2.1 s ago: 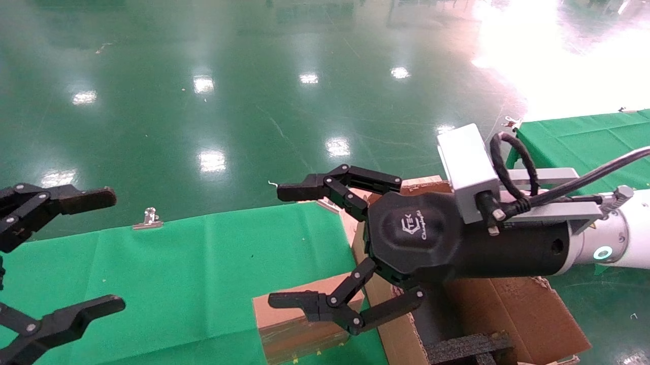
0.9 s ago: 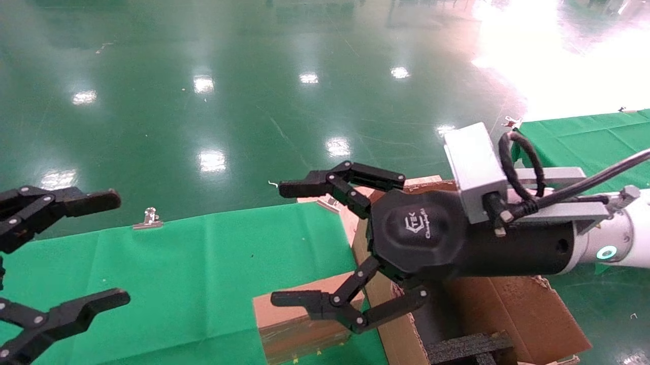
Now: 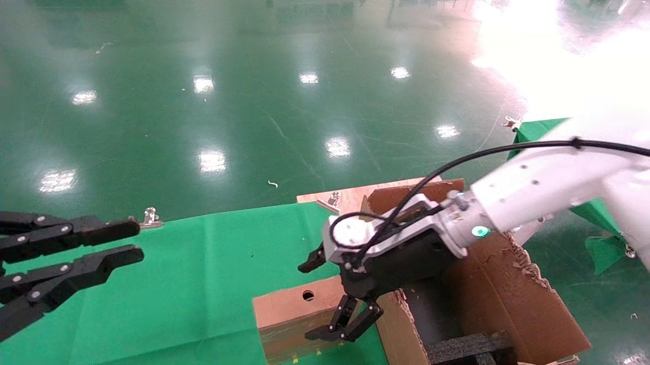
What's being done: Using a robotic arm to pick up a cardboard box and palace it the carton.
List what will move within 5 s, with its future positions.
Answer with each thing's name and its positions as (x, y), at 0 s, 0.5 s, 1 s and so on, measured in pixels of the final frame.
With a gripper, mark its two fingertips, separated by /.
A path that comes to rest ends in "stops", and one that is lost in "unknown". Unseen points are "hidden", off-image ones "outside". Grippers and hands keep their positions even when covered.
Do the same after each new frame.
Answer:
small brown cardboard box: (306, 318) (306, 318) (306, 318) (304, 317) (303, 316) (302, 314) (368, 273) (434, 232) (480, 218) (493, 231) (501, 235)
robot's left gripper: (61, 270)/(58, 239) (63, 257)/(62, 250) (63, 257)/(62, 249) (61, 272)/(57, 237) (51, 296)/(44, 221) (39, 312)/(33, 214) stops
robot's right gripper: (313, 329)/(306, 277) (332, 327)/(317, 282) (335, 330)/(317, 286) (333, 328)/(317, 289) (328, 322)/(318, 299) (313, 284)/(309, 271) (316, 181)/(313, 168) (415, 162)/(413, 149) (503, 219)/(503, 206) (506, 222)/(507, 211) (515, 224)/(523, 217)

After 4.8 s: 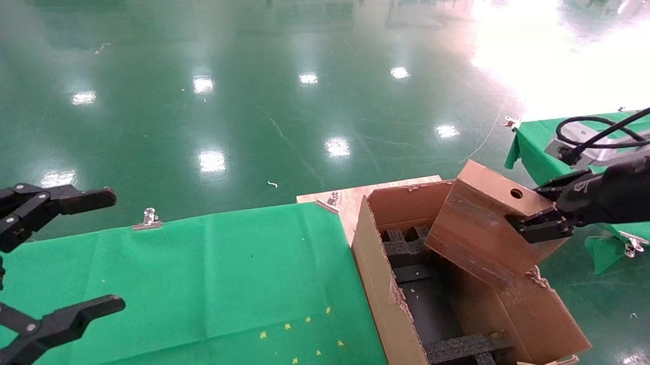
small brown cardboard box: (496, 225) (509, 249) (504, 248) (501, 252) (503, 253) (502, 255) (493, 266) (483, 278) (480, 288) stops
robot's right gripper: (511, 220)/(517, 211) (513, 235)/(522, 232) (510, 238)/(519, 236) (508, 241)/(517, 239) (511, 241)/(520, 239) (508, 241)/(517, 239) (498, 256)/(506, 254) (486, 271)/(494, 270) (482, 288)/(489, 286) stops

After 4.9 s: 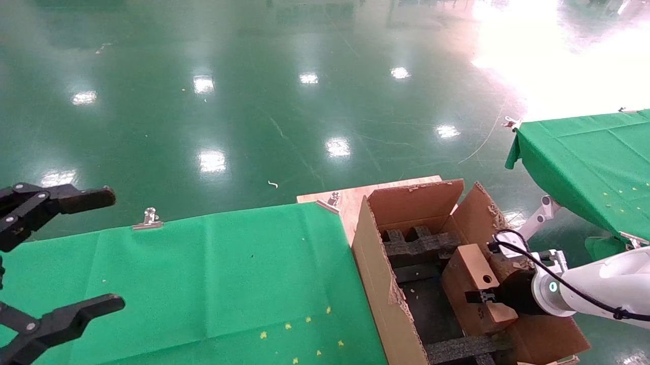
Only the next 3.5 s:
small brown cardboard box: (476, 291) (470, 285) (459, 298) stops
robot's right gripper: (478, 291)/(488, 289) (474, 277)/(494, 274) (428, 207)/(459, 202) (376, 161)/(409, 160) (348, 182)/(380, 174) (305, 215)/(334, 196) (272, 247)/(293, 208) (263, 278)/(273, 210)

